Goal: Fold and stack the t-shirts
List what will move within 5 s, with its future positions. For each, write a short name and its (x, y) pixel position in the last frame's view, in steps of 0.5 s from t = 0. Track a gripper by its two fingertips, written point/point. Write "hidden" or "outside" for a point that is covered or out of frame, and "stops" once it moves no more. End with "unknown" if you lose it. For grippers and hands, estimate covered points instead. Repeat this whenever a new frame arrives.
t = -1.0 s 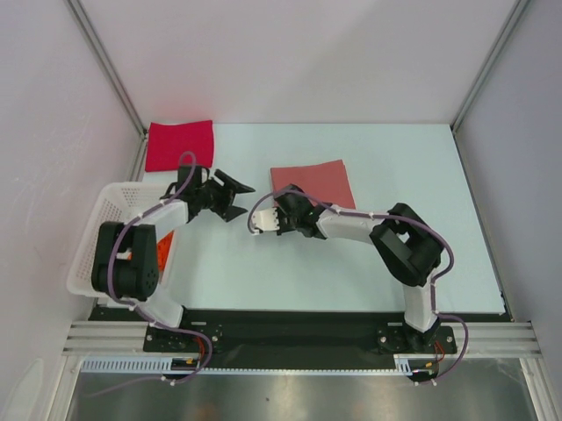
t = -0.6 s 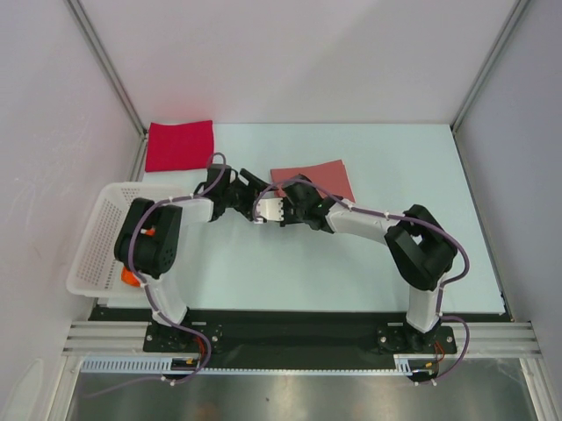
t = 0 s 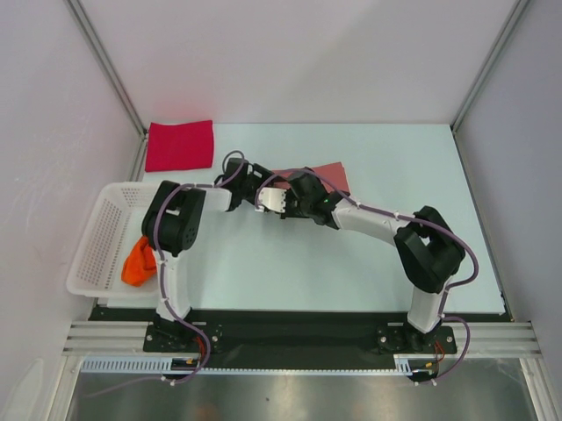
folded salmon-pink t-shirt: (310, 185) (301, 189) (269, 172) (220, 142) (202, 139) (191, 139) (190, 141) (188, 143) (185, 144) stops
robot's left gripper: (283, 201)/(289, 181) (284, 189)/(285, 187) (268, 153)/(269, 152) (214, 115)/(215, 114) (199, 118)/(200, 118) (178, 118)/(179, 117) (173, 119)/(174, 118) (168, 131)/(169, 130) (163, 131)/(164, 128) (134, 130)/(150, 117) (148, 130)/(170, 119)
robot's right gripper: (292, 205)/(292, 202) (294, 213)/(299, 198) (317, 222)/(330, 203) (323, 228)/(337, 210) (315, 234)/(328, 218) (310, 233)/(323, 218) (304, 236)/(316, 221) (300, 237)/(313, 222) (297, 238)/(310, 223) (295, 237)/(308, 223) (306, 235)/(322, 225)

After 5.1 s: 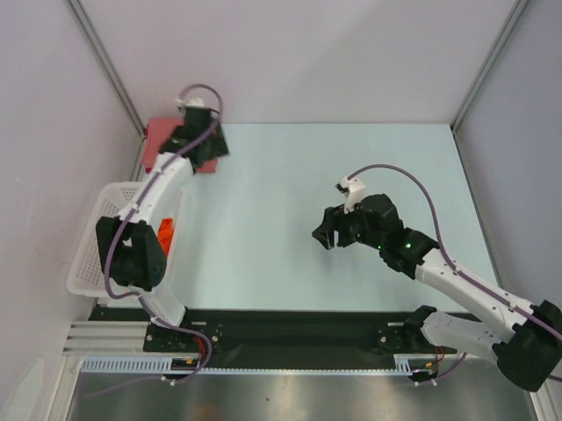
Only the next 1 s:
robot's left gripper: (197, 156)/(220, 149) (261, 261)/(278, 257) (260, 254)/(254, 257)
robot's right gripper: (313, 233)/(330, 226) (336, 253)/(354, 261) (342, 253)/(348, 268)

